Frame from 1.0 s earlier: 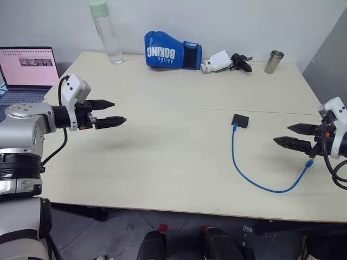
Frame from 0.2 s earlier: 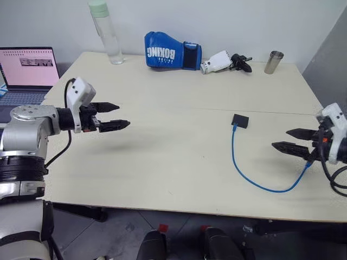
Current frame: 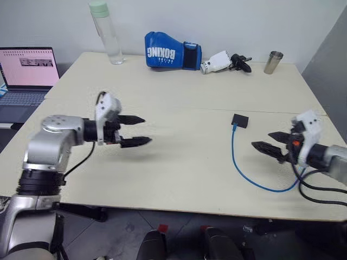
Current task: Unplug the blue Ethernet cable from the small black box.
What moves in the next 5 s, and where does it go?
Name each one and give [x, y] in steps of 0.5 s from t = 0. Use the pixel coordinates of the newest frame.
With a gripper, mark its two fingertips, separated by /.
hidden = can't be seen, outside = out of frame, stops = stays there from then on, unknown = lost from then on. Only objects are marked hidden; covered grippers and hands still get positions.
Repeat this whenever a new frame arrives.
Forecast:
small black box: [240, 121] [240, 121] [240, 121] [238, 121] [230, 120] [211, 103] [197, 102] [196, 99] [196, 100] [198, 104] [198, 104]
blue Ethernet cable: [266, 168] [266, 168] [266, 168] [266, 169] [269, 168] [272, 148] [264, 139] [262, 136] [261, 138] stops
left gripper: [146, 121]/[152, 140] [166, 123]/[173, 145] [166, 122]/[173, 143] [165, 121]/[172, 142] [168, 115]/[176, 135] [187, 96]/[195, 110] [197, 96]/[203, 110] [198, 101]/[201, 107] [199, 103]/[201, 109] [200, 106]/[202, 112] [200, 107]/[202, 113]
right gripper: [268, 134]/[251, 143] [244, 130]/[228, 137] [242, 126]/[230, 129] [238, 128]/[233, 129] [235, 126]/[232, 129] [226, 106]/[226, 110] [214, 102]/[214, 108] [213, 100]/[213, 105] [216, 101]/[214, 119] [217, 91]/[213, 107] [213, 99]/[209, 112]

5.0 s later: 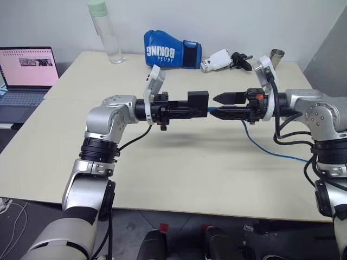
small black box: [198, 104] [198, 105] [198, 105] [192, 107] [189, 106] [188, 106] [179, 106] [163, 107] [152, 108] [152, 114] [151, 120]
blue Ethernet cable: [261, 141] [261, 141] [261, 140] [270, 142] [266, 142] [260, 143] [258, 147] stops
left gripper: [200, 107]/[202, 113] [200, 107]/[202, 113] [200, 107]/[202, 113] [193, 110]/[195, 115] [191, 108]/[193, 114] [190, 108]/[192, 114] [180, 108]/[183, 113] [164, 108]/[168, 112] [152, 109]/[157, 113] [138, 110]/[144, 118] [123, 110]/[131, 124]
right gripper: [213, 99]/[209, 112] [209, 106]/[208, 114] [210, 109]/[208, 113] [230, 114]/[228, 118] [252, 115]/[249, 118] [246, 121]/[242, 124] [240, 121]/[229, 130] [229, 120]/[219, 136] [219, 123]/[210, 144] [233, 126]/[225, 147] [247, 128]/[239, 150]

